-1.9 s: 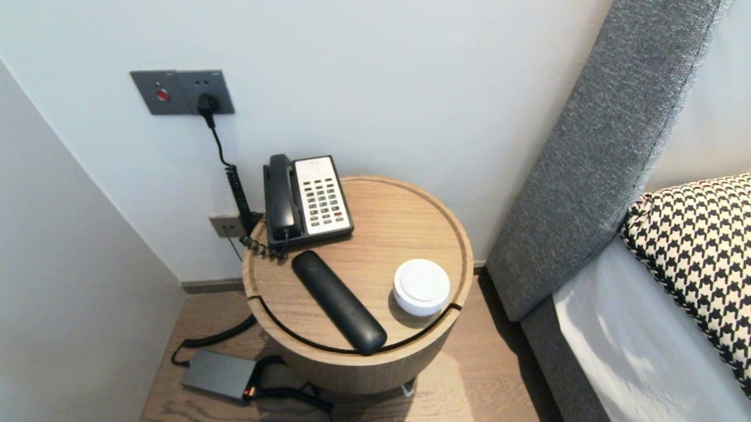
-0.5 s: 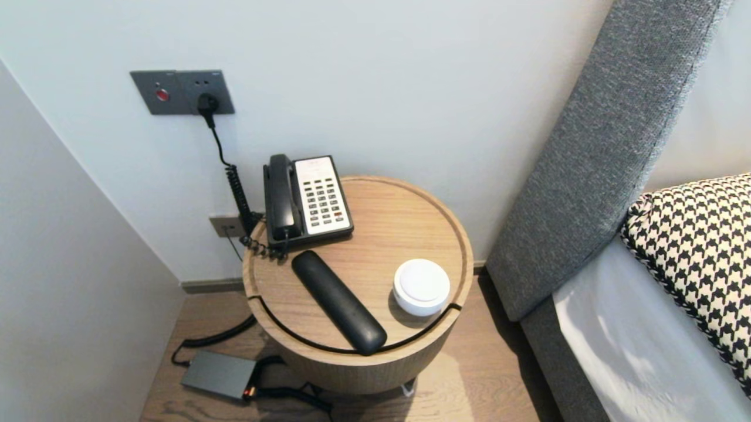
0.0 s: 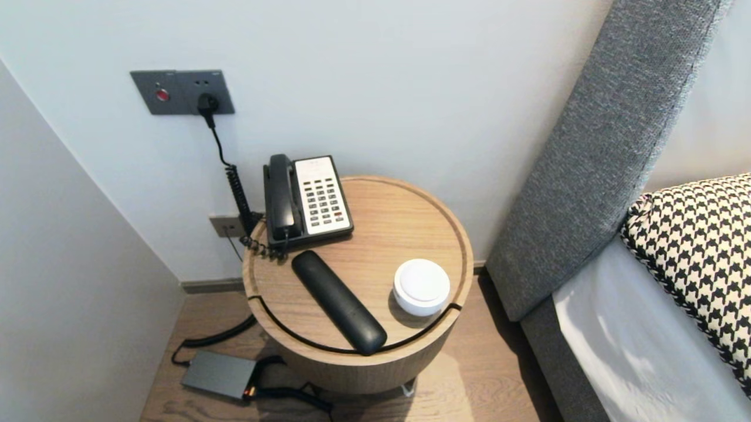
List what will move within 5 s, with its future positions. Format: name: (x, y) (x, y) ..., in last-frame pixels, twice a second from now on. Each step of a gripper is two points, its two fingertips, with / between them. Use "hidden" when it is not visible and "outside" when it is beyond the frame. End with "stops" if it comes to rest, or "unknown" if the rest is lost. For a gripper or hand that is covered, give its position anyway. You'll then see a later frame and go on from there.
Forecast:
wooden drawer with curved front: (356, 326) (356, 326) (356, 326) (356, 326) (356, 326) (356, 326) (356, 326) (356, 326) (356, 327) (355, 335) (353, 351)
robot's right gripper: outside outside (707, 292)/(710, 291) (602, 269)/(604, 269) (512, 285)/(514, 285) (468, 293)/(470, 293) (454, 301)/(456, 301) (451, 308)/(453, 308) (447, 312)/(449, 311) (450, 319)/(452, 319) (451, 336)/(453, 336)

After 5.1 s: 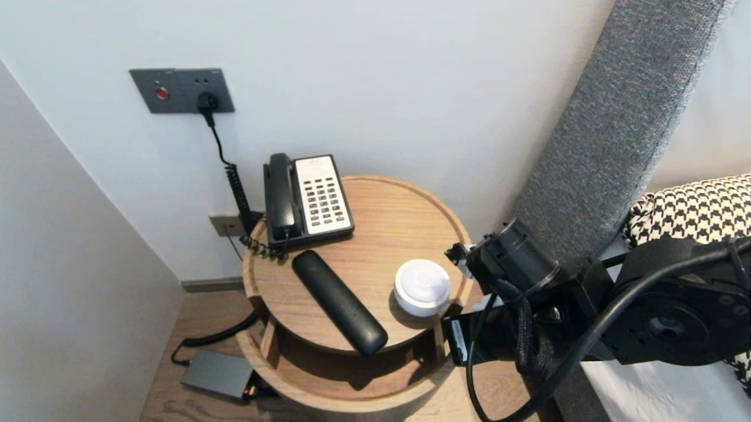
wooden drawer with curved front: (353, 353) (352, 363) (352, 374) (351, 386) (350, 392) (350, 396) (350, 400) stops
robot's right gripper: (452, 339)/(454, 338) (448, 354)/(450, 354) (447, 367)/(449, 367) (449, 386)/(451, 385) (457, 399)/(459, 398) (455, 403)/(457, 402) (457, 410)/(459, 408) (462, 418)/(464, 417) (450, 383)/(452, 382) (442, 322)/(444, 321) (417, 256)/(420, 255)

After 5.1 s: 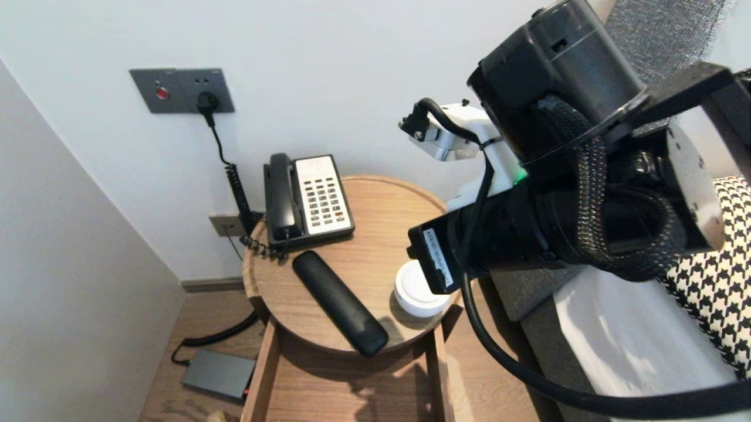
robot's right gripper: (411, 252)/(414, 250) (360, 241)/(363, 239) (323, 275)/(350, 258) (305, 300)/(351, 268) (303, 312)/(355, 275) (303, 313)/(356, 275) (305, 315)/(359, 276) (318, 308)/(350, 285) (328, 312)/(353, 293) (327, 306)/(353, 287) (314, 295)/(344, 278)

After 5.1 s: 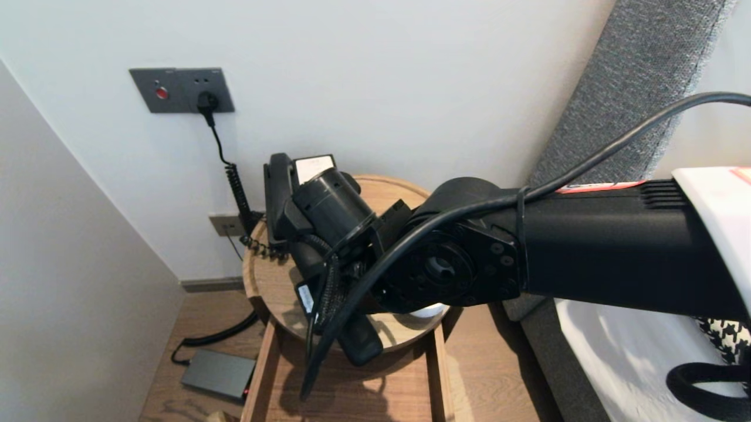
black remote control: (336, 304) (325, 338) (311, 386) (282, 419) (293, 421) (300, 421) (307, 420) (313, 415) (316, 415) hidden hidden
robot's right gripper: (312, 296)/(343, 280) (299, 325)/(335, 315) (287, 380)/(328, 366) outside/(307, 412) outside outside outside/(340, 414) (306, 416)/(340, 397) (310, 393)/(343, 380) (303, 387)/(337, 377) (300, 389)/(334, 382)

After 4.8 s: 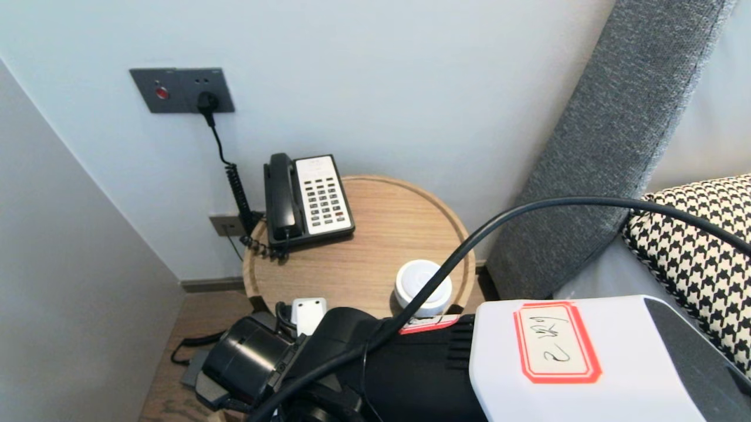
robot's right gripper: (300, 387)/(334, 380) (300, 386)/(334, 381) (307, 384)/(341, 379) (306, 380)/(340, 375) (306, 384)/(339, 379) (307, 390)/(340, 385) (309, 393)/(341, 388) (309, 393)/(341, 388) (305, 393)/(347, 386) (297, 387)/(356, 378) (290, 404)/(367, 391)

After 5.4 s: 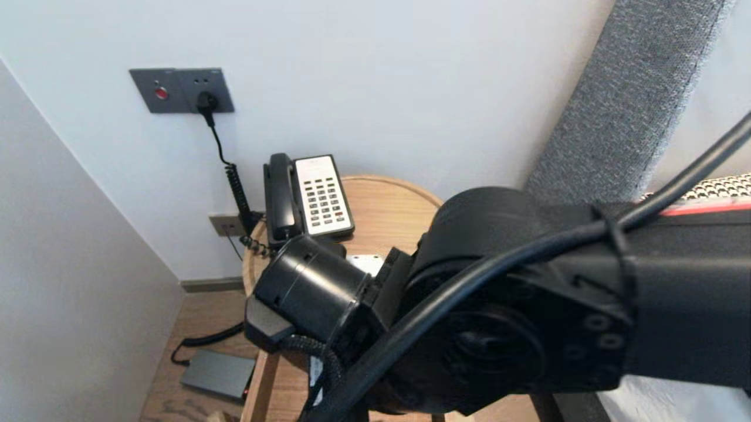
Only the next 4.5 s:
round white container: hidden (421, 287) (421, 287) (421, 287) (421, 287) (421, 287) (421, 287) (421, 287) (423, 286) (410, 322)
robot's right gripper: (331, 381)/(374, 374) (399, 303)/(402, 303) (435, 266)/(445, 265) (419, 287)/(462, 264) (405, 291)/(458, 262) (398, 298)/(453, 268) (392, 304)/(447, 274) (395, 300)/(439, 276) (396, 296)/(441, 273) (380, 330)/(432, 299)

